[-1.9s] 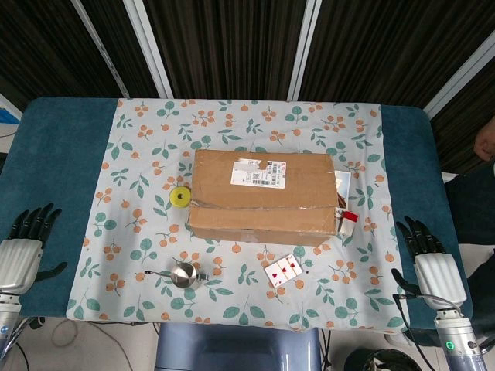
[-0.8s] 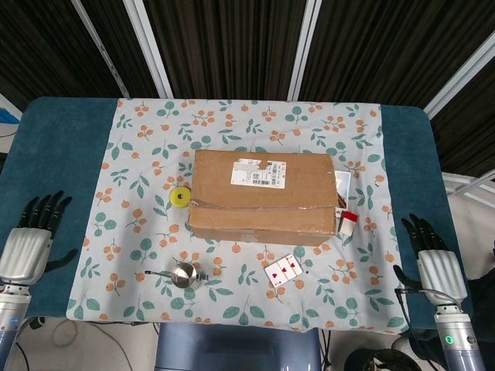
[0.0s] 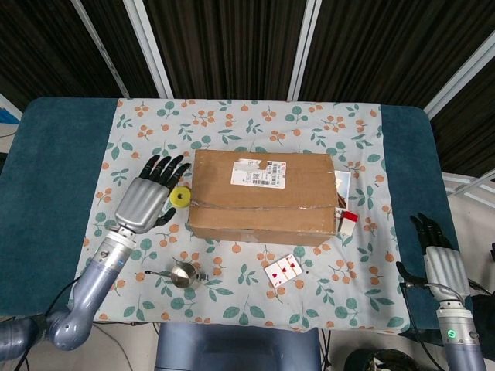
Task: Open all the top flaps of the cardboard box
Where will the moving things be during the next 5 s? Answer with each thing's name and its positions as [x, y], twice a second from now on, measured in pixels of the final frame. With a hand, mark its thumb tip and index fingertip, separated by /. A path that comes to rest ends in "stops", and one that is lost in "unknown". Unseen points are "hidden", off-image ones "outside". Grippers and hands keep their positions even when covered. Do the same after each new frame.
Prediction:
brown cardboard box: [264, 196] [264, 196] [264, 196] [265, 182] [265, 185] [264, 197] stops
left hand: [175, 209]/[190, 164] [206, 206]/[224, 163] [220, 186]/[244, 142] [224, 141]/[245, 101] [227, 117]/[244, 77] [229, 132]/[249, 95] [196, 154]/[214, 117] [106, 197]/[110, 157] [71, 227]/[65, 182] [67, 231]/[59, 185] [67, 230]/[58, 184]
right hand: [398, 262]/[411, 216] [399, 261]/[414, 215] [401, 261]/[415, 215] [402, 261]/[418, 215] [402, 261]/[419, 216] [401, 262]/[418, 217] [403, 263]/[419, 219] [407, 254]/[422, 208] [363, 197]/[367, 149] [323, 172]/[316, 145] [299, 163]/[287, 153]

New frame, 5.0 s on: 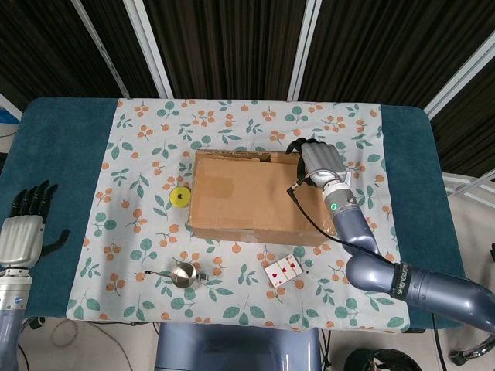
brown cardboard box: [264, 197] [264, 197] [264, 197] [264, 197] [264, 197] [264, 197] [264, 197] [263, 198] [262, 204] [262, 218] [262, 223]
right hand: [299, 163]/[287, 153] [301, 165]/[290, 160] [298, 166]/[285, 162] [300, 167]/[289, 164] [300, 166]/[290, 163] [295, 164]/[285, 161] [283, 167]/[271, 165] [269, 182]/[258, 184] [259, 204]/[248, 210] [256, 225]/[248, 222] [297, 207]/[288, 186]

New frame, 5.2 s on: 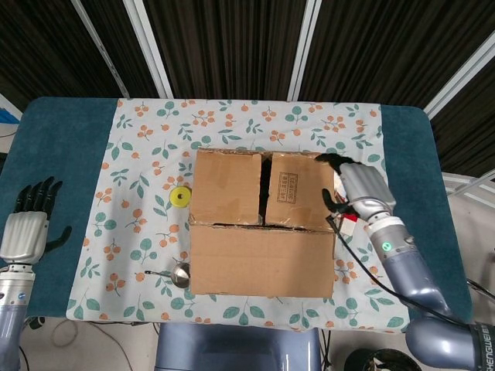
brown cardboard box: [262, 223] [262, 223] [262, 223] [262, 223] [262, 223] [262, 223] [261, 223] [261, 220] [261, 219] [256, 217] [253, 218]
left hand: [70, 226]/[62, 182] [102, 213]/[107, 168] [181, 201]/[202, 170] [251, 206]/[275, 189] [269, 212]/[293, 204] [263, 211]/[283, 206] [259, 207]/[277, 202] [251, 198]/[269, 193] [228, 187]/[248, 180] [180, 177]/[200, 167] [122, 183]/[142, 166]
right hand: [324, 190]/[316, 158] [422, 228]/[433, 185] [422, 232]/[438, 193] [421, 231]/[438, 192] [422, 231]/[438, 192] [425, 229]/[440, 192] [426, 229]/[441, 191] [424, 229]/[440, 192] [423, 229]/[438, 193] [421, 230]/[435, 194] [419, 231]/[432, 194]

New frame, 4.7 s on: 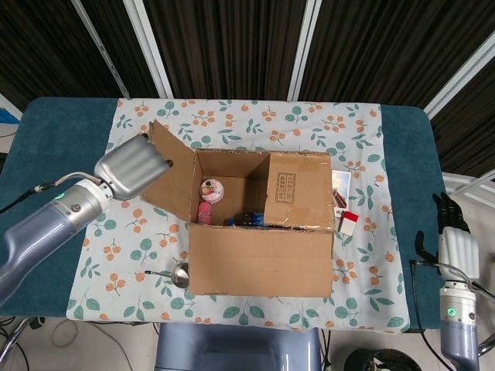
brown cardboard box: [251, 216] [255, 220] [256, 221] [256, 221] [256, 221] [256, 221] [256, 221] [256, 220] [262, 214] [269, 207] [269, 206]
left hand: [152, 175]/[171, 163] [103, 189]/[123, 167] [64, 215]/[67, 177] [49, 230]/[39, 184] [48, 230]/[36, 185] [49, 230]/[37, 185] [51, 231]/[40, 186] [54, 232]/[43, 188] stops
right hand: [419, 231]/[433, 194] [419, 231]/[432, 193] [397, 219]/[400, 181] [325, 205]/[314, 181] [241, 202]/[225, 193] [241, 181]/[232, 187] [252, 170]/[245, 181] [264, 163]/[255, 177] [281, 152]/[273, 166] [300, 140]/[292, 155] [308, 130]/[297, 151]

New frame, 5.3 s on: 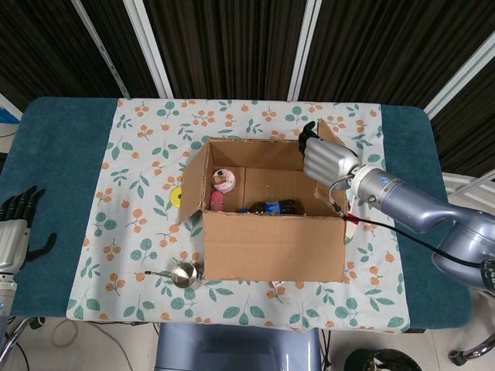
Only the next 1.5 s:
brown cardboard box: [269, 206] [269, 206] [281, 204] [278, 206]
right hand: [314, 122]/[302, 148] [337, 118]/[324, 145] [373, 120]/[356, 148] [394, 128]/[373, 151]

